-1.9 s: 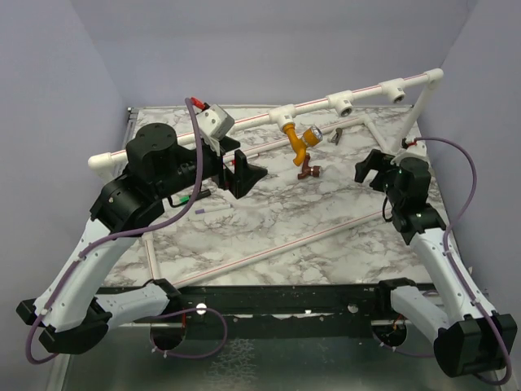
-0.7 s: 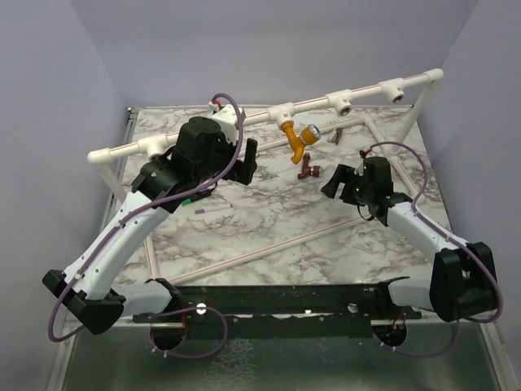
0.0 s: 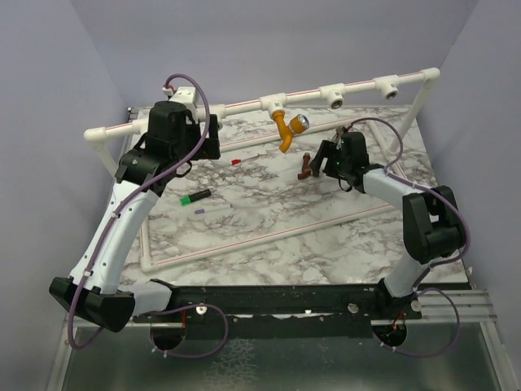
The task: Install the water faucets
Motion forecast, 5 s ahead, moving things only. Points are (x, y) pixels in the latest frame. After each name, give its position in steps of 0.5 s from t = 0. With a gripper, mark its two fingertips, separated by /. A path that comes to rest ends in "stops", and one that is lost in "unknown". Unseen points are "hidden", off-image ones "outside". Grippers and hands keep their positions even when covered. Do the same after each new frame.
brown faucet: (309, 169) (309, 169) (309, 169) (309, 170) (307, 176) (302, 185) (290, 199) (277, 215) (265, 222) (260, 219) (258, 220)
robot's left gripper: (183, 139)/(216, 140) (172, 137)/(205, 134) (183, 138)/(215, 140) (189, 141)/(219, 145) (192, 145)/(221, 151) (198, 154)/(226, 158) (206, 170)/(231, 172) (215, 195)/(237, 194) (223, 214)/(241, 217) (230, 221)/(245, 222) (235, 220)/(245, 220)
robot's right gripper: (312, 165)/(330, 170) (306, 150)/(322, 154) (300, 159)/(313, 161) (302, 162)/(308, 162) (299, 168)/(301, 168) (294, 181)/(296, 180) (285, 185)/(287, 184) (266, 209)/(267, 207) (255, 223)/(255, 220) (245, 222)/(246, 218) (242, 227)/(243, 223)

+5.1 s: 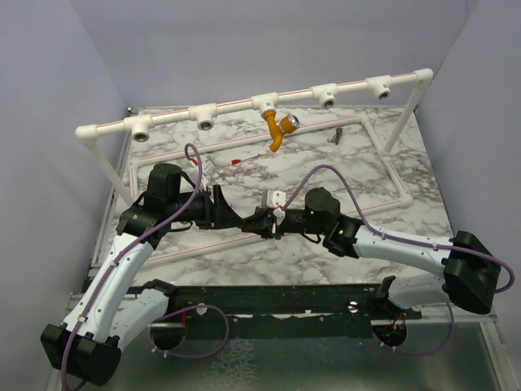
brown faucet: (257, 221) (256, 221) (257, 221) (258, 220) (260, 218) (264, 215) (269, 204) (270, 200) (271, 199) (272, 199) (276, 196)
robot's left gripper: (236, 220)/(245, 221) (240, 221)/(241, 222) (241, 221)/(241, 221) (242, 221)/(243, 221) (243, 220)/(244, 220) (246, 217)/(246, 217) (250, 208)/(250, 208) (251, 203)/(251, 203) stops
robot's right gripper: (242, 226)/(242, 223) (242, 227)/(242, 224) (241, 232)/(242, 220) (248, 232)/(253, 207) (264, 223)/(276, 200) (281, 210)/(292, 197) (278, 216)/(280, 206) (278, 210)/(277, 202) (278, 208)/(277, 204) (279, 206)/(279, 204) (282, 207)/(282, 204)

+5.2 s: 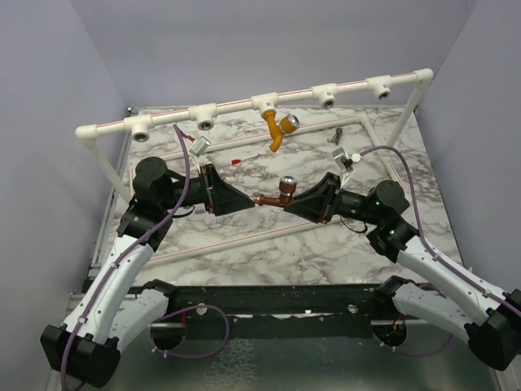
brown faucet: (278, 195) (298, 185) (319, 178) (322, 178) (323, 178) (324, 179) (325, 182) (328, 183) (331, 184) stops
white pipe frame: (254, 169) (254, 169) (254, 169) (254, 169) (254, 169) (254, 169) (255, 169) (256, 167) (257, 166) (257, 166) (243, 171)
orange faucet: (281, 130) (281, 130) (281, 130) (281, 130) (281, 130) (281, 130) (281, 130) (282, 128) (283, 127) (282, 128) (268, 134)
robot's left gripper: (249, 196)/(254, 202) (249, 163)/(257, 175) (252, 106)/(266, 119) (270, 92)/(282, 98) (266, 98)/(283, 100) (250, 116)/(268, 109) (262, 113)/(274, 103) (267, 112)/(278, 102) (271, 113)/(283, 101) (277, 114)/(281, 109) (263, 120)/(268, 114)
robot's right gripper: (286, 204)/(286, 201) (306, 190)/(308, 187) (324, 187)/(327, 185) (326, 187)/(329, 185) (326, 187)/(330, 185) (326, 189)/(329, 187) (328, 191)/(332, 190) (332, 193)/(335, 191) stops

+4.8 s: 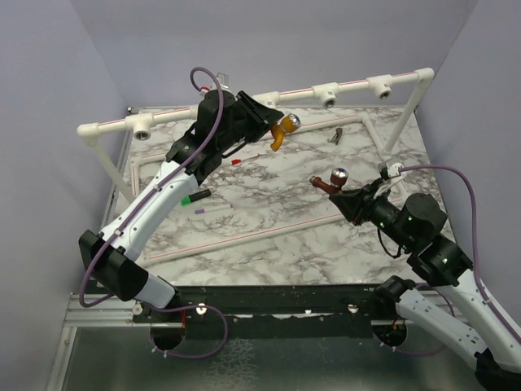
brown faucet: (331, 184) (338, 179) (341, 169) (343, 161) (353, 148) (362, 141) (364, 140) (364, 139) (366, 133) (364, 129) (362, 126)
white pipe frame: (256, 168) (228, 175) (218, 178) stops
orange faucet: (282, 129) (251, 139) (239, 142) stops
robot's left gripper: (274, 116)/(279, 110) (247, 124)/(252, 119) (232, 125)/(237, 120) (209, 114)/(226, 102) (220, 83)/(240, 80) (211, 80)/(234, 81) (196, 83)/(219, 82) (189, 81)/(214, 79) stops
robot's right gripper: (333, 194)/(336, 192) (340, 188)/(344, 187) (342, 176)/(347, 176) (342, 169)/(347, 169) (352, 158)/(357, 157) (363, 151)/(368, 150) (363, 148)/(368, 147) (362, 149)/(368, 148) (364, 145)/(369, 144) (362, 139)/(367, 138) (361, 136)/(366, 135)

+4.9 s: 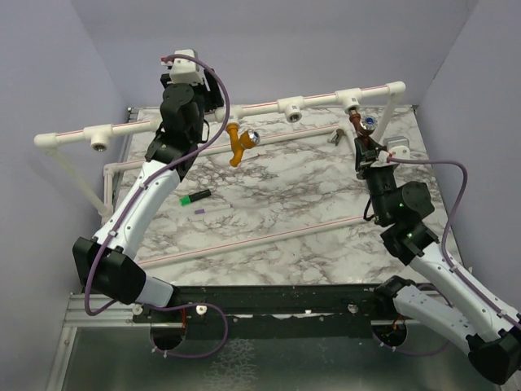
robot's right gripper: (361, 137)/(366, 136) (359, 136)/(365, 135) (359, 134)/(365, 133) (358, 134)/(364, 132) (357, 132)/(363, 131) (356, 132)/(361, 132) (356, 131)/(360, 132) (356, 131)/(359, 133) (356, 131)/(357, 133) stops

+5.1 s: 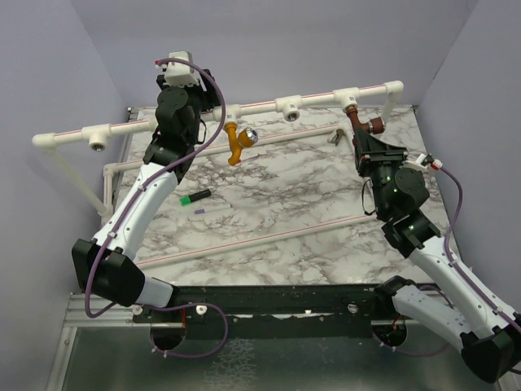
robot's right gripper: (356, 130)/(355, 134) (355, 128)/(352, 137) (361, 128)/(358, 140) (353, 138)/(355, 150) (354, 152)/(371, 154) (364, 157)/(392, 148) (353, 150)/(379, 136) (355, 138)/(375, 127) (359, 132)/(365, 129) stops

